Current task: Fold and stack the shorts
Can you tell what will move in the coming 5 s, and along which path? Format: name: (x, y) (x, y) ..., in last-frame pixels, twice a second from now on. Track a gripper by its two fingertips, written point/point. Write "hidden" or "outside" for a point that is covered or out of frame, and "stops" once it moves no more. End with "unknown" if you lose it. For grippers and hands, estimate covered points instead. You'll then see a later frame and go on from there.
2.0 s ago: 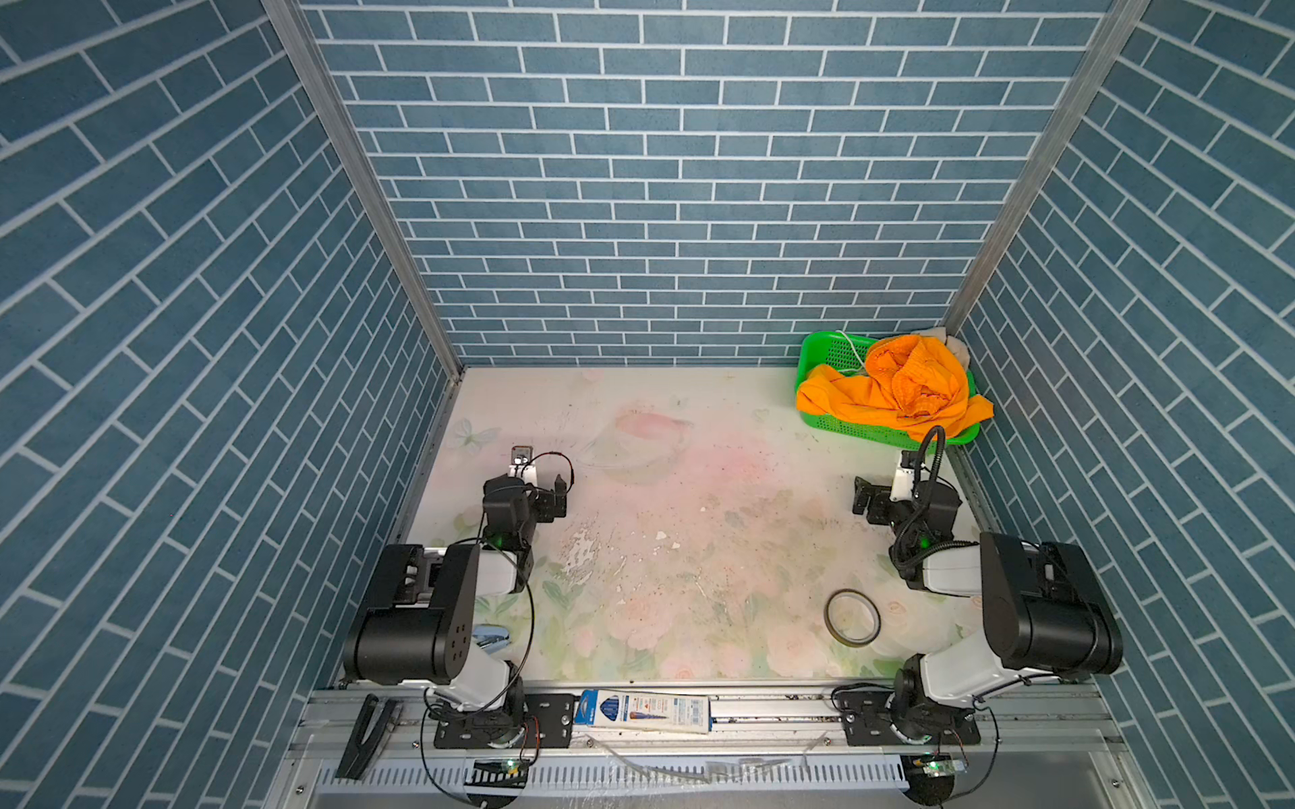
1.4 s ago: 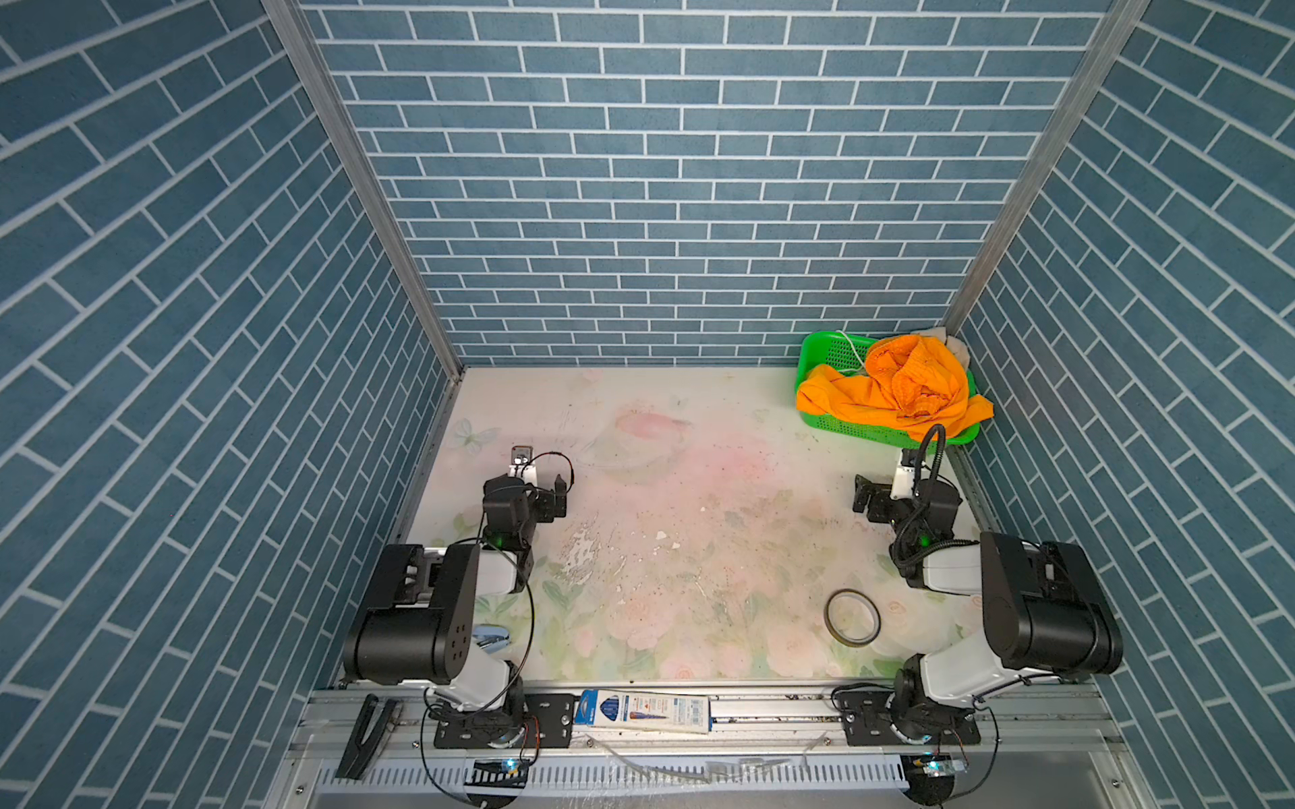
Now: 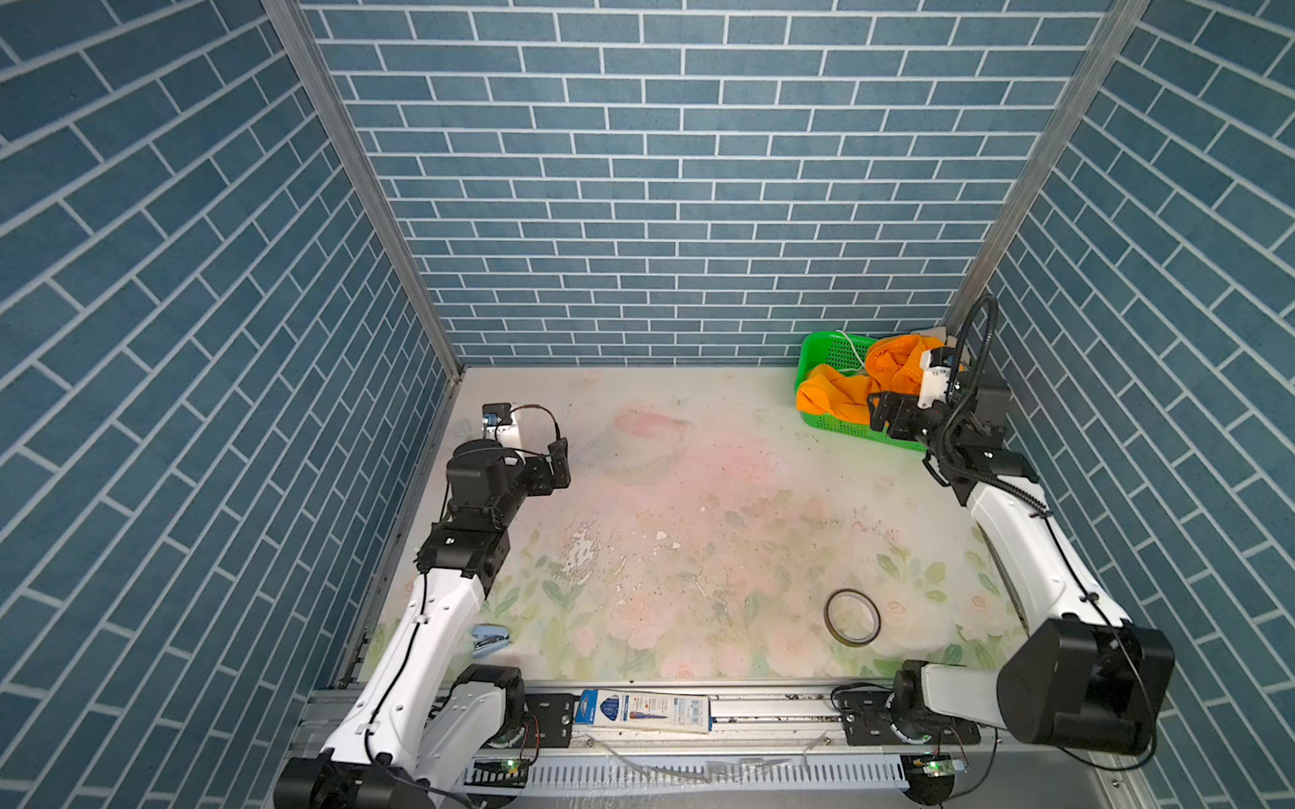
orange shorts: (896, 392) (896, 392) (896, 392) (894, 392) (854, 400) (759, 421) (683, 455) (686, 534) stops
robot's left gripper: (515, 446)/(567, 444) (529, 465)/(579, 461) (528, 471)/(578, 469) (528, 473)/(578, 470) (529, 465)/(580, 462) (521, 453)/(574, 450) (511, 448)/(566, 445) (554, 457)/(601, 458) (639, 411)/(677, 422) (677, 412)/(711, 426) (675, 419)/(676, 420)
robot's right gripper: (870, 397)/(916, 404) (840, 392)/(880, 396) (868, 367)/(914, 365) (900, 375)/(901, 375) (878, 335)/(882, 335) (801, 272)/(804, 271) (718, 361)/(720, 360) (708, 422)/(722, 417) (747, 465)/(769, 459) (739, 490)/(762, 485) (733, 475)/(733, 475)

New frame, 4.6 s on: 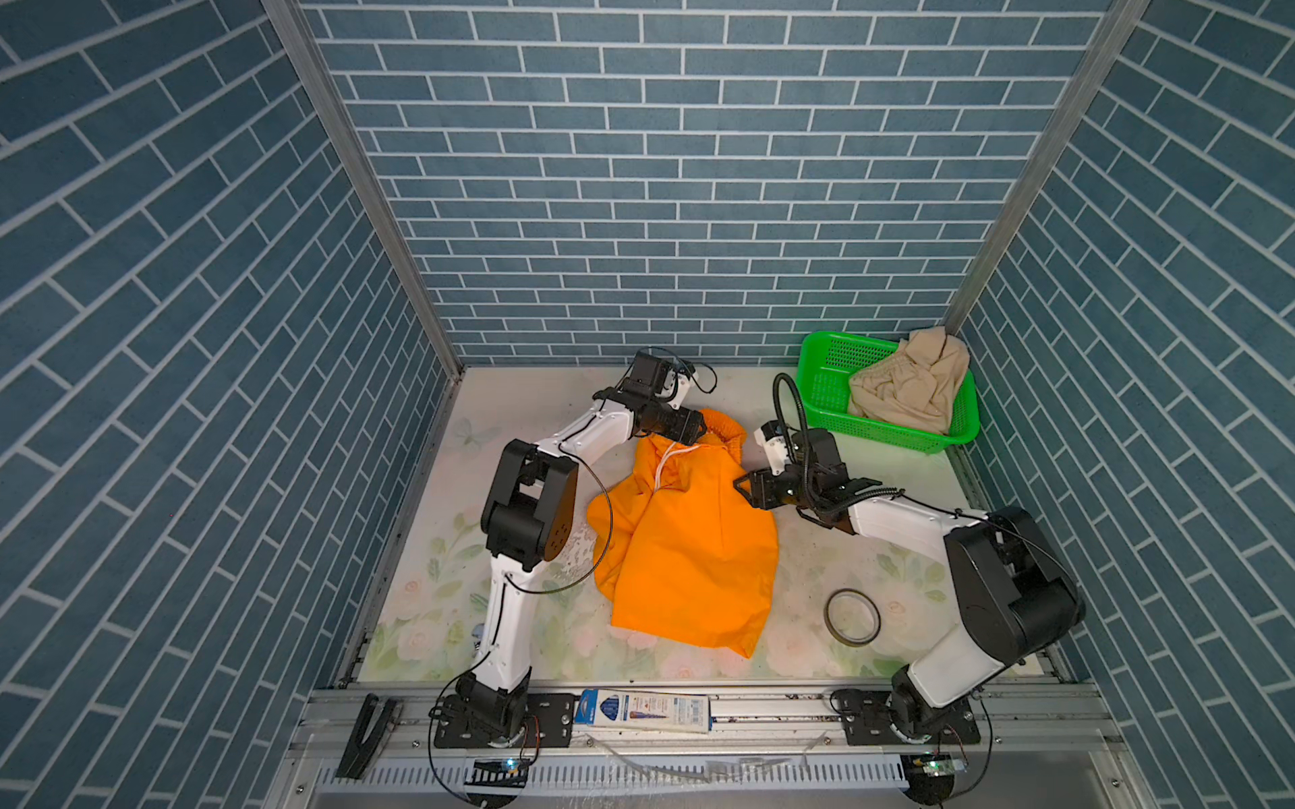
orange shorts: (686, 538) (687, 536) (696, 525) (698, 532) (698, 534) (698, 534) (695, 529) (685, 504) (682, 475) (690, 511) (689, 520)
robot's left gripper: (679, 416)/(706, 427) (661, 411)/(661, 411) (607, 442)/(620, 444) (597, 428)/(639, 435) (621, 422)/(651, 431) (607, 420)/(639, 428) (628, 421)/(630, 422) (604, 374)/(605, 374) (582, 376)/(588, 378) (591, 452)/(597, 453) (576, 436)/(616, 446)
robot's right gripper: (734, 485)/(754, 480) (740, 467)/(740, 466) (766, 480)/(776, 477) (735, 439)/(753, 438) (704, 452)/(723, 454) (702, 450)/(722, 452) (702, 447)/(703, 447) (719, 403)/(720, 403) (766, 371)/(767, 370) (748, 447)/(749, 446) (747, 459)/(748, 459)

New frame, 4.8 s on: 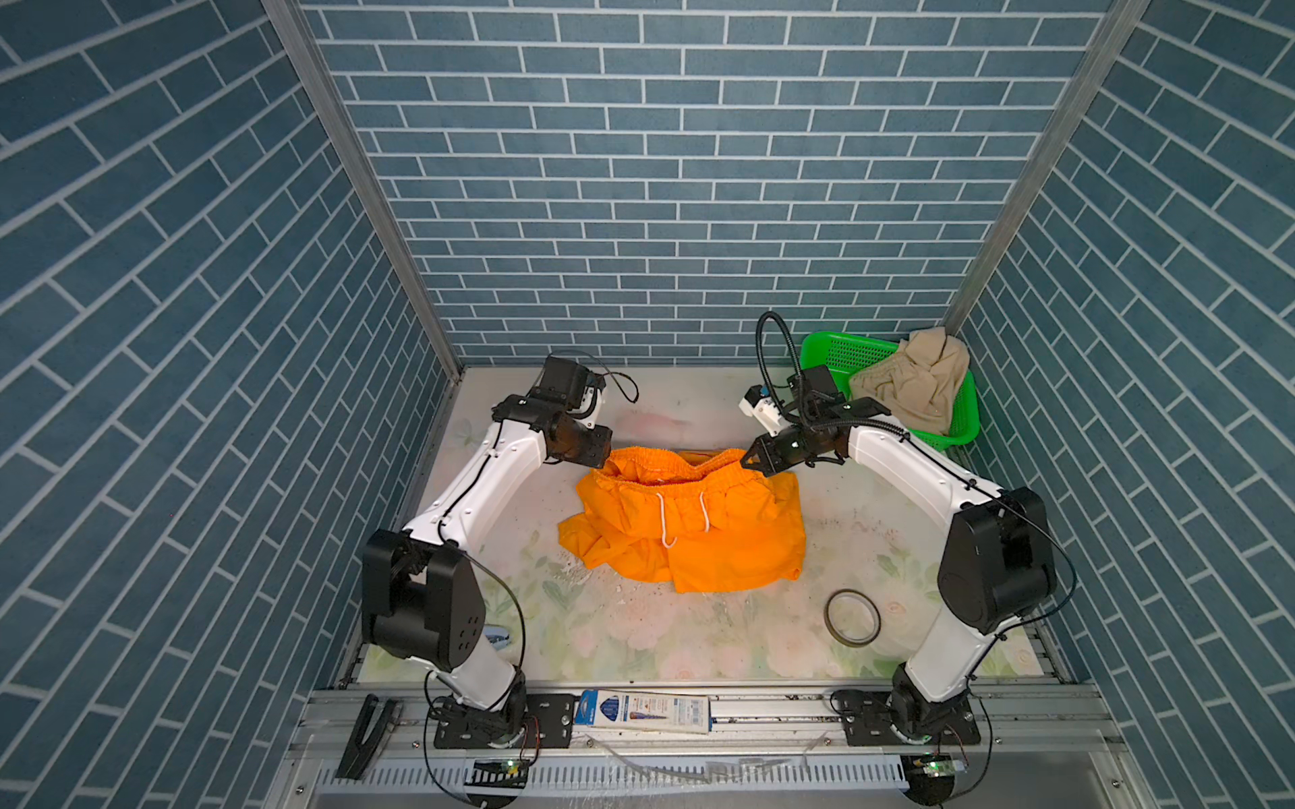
orange shorts: (690, 522) (688, 518) (688, 516) (688, 517) (688, 518) (687, 489) (687, 453) (689, 435) (704, 485) (682, 493) (664, 501)
robot's left gripper: (587, 447)/(611, 452) (584, 451)/(628, 462) (597, 455)/(635, 468) (611, 429)/(641, 440) (649, 441)/(651, 442) (634, 417)/(635, 417) (614, 391)/(615, 391) (557, 360)/(559, 361) (570, 366)/(571, 367) (584, 376)/(585, 376) (562, 378)/(572, 379)
robot's right gripper: (744, 463)/(745, 463) (753, 466)/(754, 465) (753, 464)/(754, 464) (752, 469)/(753, 469) (751, 466)/(752, 466) (766, 449)/(767, 449) (785, 409)/(786, 408) (843, 356)/(844, 354) (800, 319)/(801, 319) (731, 366)/(732, 366) (706, 369)/(719, 368)

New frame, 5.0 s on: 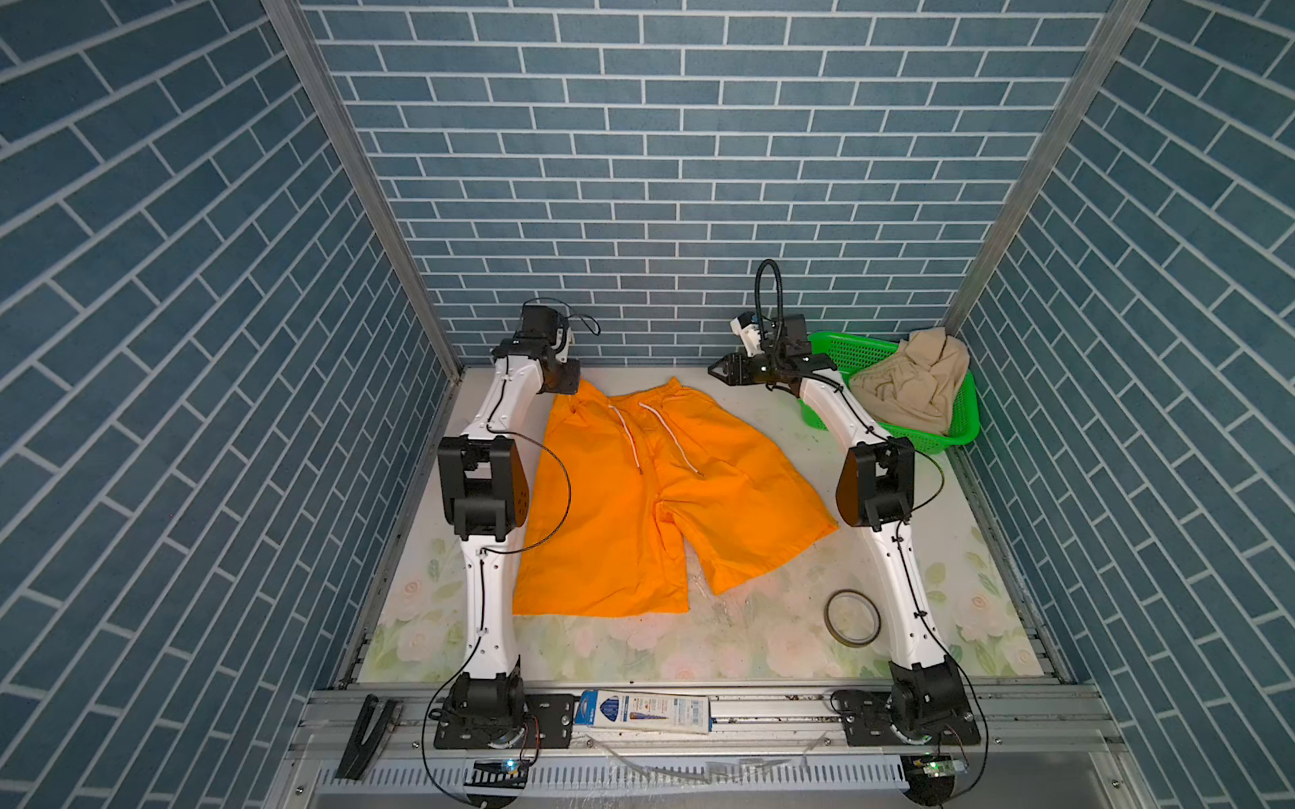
robot's left gripper: (557, 377)/(574, 378) (532, 397)/(579, 393) (528, 472)/(578, 468) (526, 486)/(577, 487) (523, 471)/(574, 469) (533, 440)/(581, 436) (526, 436)/(576, 433) (522, 437)/(573, 432) (514, 451)/(564, 443) (536, 441)/(582, 436) (555, 404)/(590, 410)
robot's right gripper: (706, 369)/(720, 368) (699, 461)/(719, 452) (699, 561)/(725, 549) (672, 587)/(700, 575) (692, 587)/(702, 584) (690, 584)/(703, 580) (673, 591)/(693, 585) (673, 578)/(701, 567) (677, 593)/(707, 577) (686, 588)/(693, 585) (705, 584)/(706, 584)

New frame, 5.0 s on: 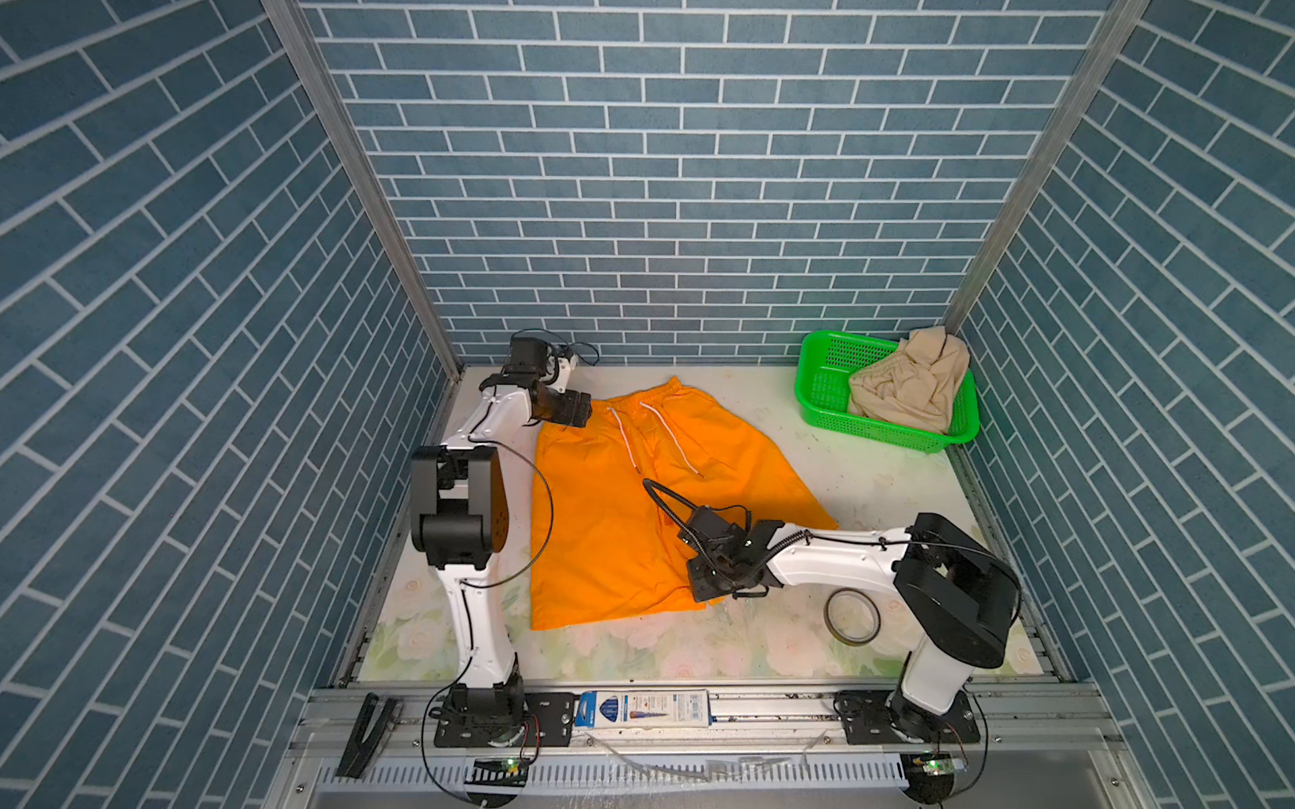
robot's left gripper: (555, 404)/(590, 410) (563, 423)/(584, 428) (554, 436)/(555, 436) (519, 488)/(520, 487) (505, 513)/(547, 491) (482, 512)/(525, 484) (484, 535)/(525, 503) (487, 535)/(523, 508) (506, 543)/(534, 522) (536, 558)/(563, 543) (550, 554)/(555, 551)
robot's right gripper: (705, 584)/(706, 584) (721, 581)/(722, 581) (738, 557)/(739, 557) (744, 499)/(745, 498) (733, 481)/(753, 474) (728, 569)/(753, 561) (706, 625)/(728, 617) (741, 622)/(742, 622) (796, 617)/(797, 617) (796, 605)/(797, 605) (796, 595)/(797, 595)

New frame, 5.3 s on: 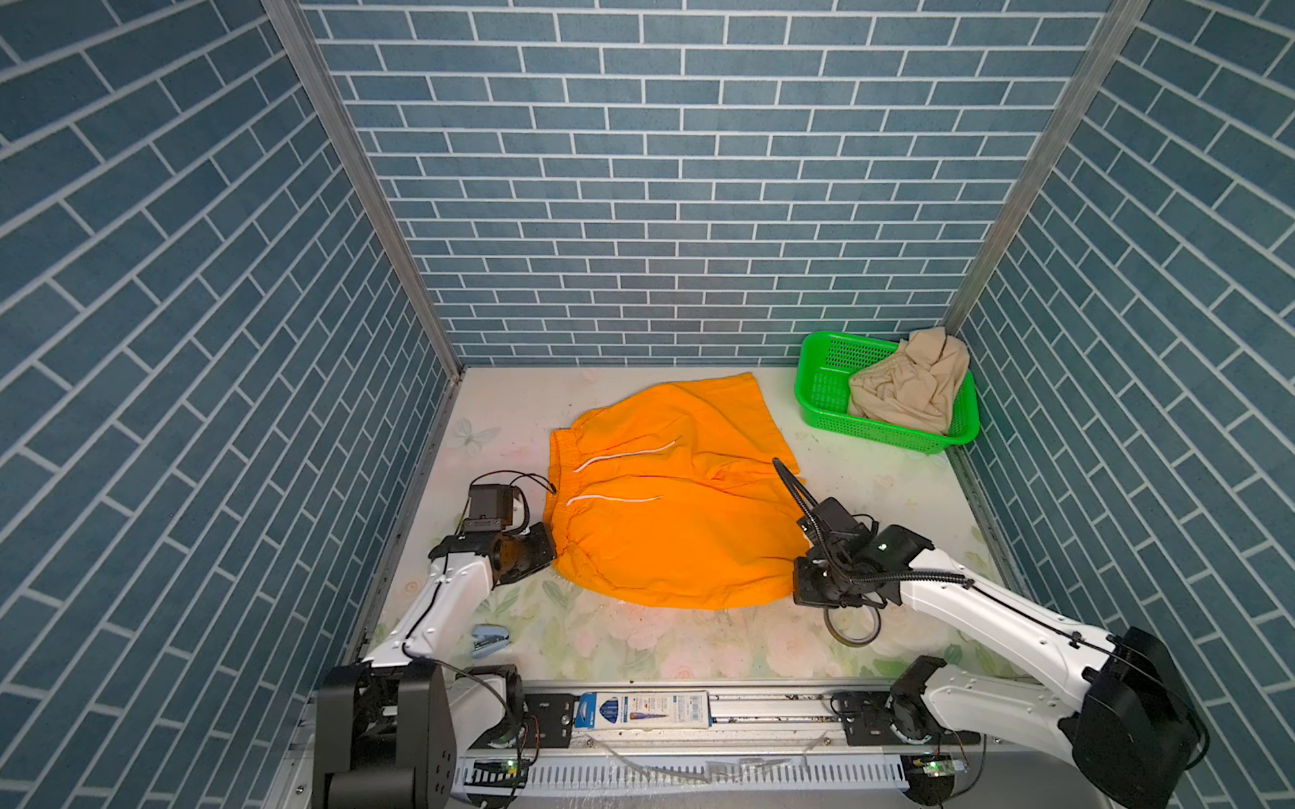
orange shorts: (678, 493) (681, 492) (682, 491) (682, 491) (682, 491) (686, 491) (695, 483) (700, 462) (701, 455) stops
robot's left gripper: (556, 549)/(556, 549) (551, 527)/(551, 527) (549, 546)/(572, 536) (552, 548)/(575, 541) (555, 553)/(572, 548) (571, 544)/(572, 544) (584, 543)/(585, 543) (583, 501)/(583, 501) (573, 481)/(574, 480) (567, 463)/(568, 463) (565, 463)/(566, 463)
robot's right gripper: (801, 593)/(802, 593) (818, 587)/(819, 587) (815, 577)/(817, 577) (812, 577)/(813, 577) (812, 578)/(813, 578) (824, 580)/(825, 580) (843, 506)/(844, 506) (829, 417)/(830, 417) (799, 377)/(800, 376) (780, 366)/(780, 366) (763, 369)/(764, 369)

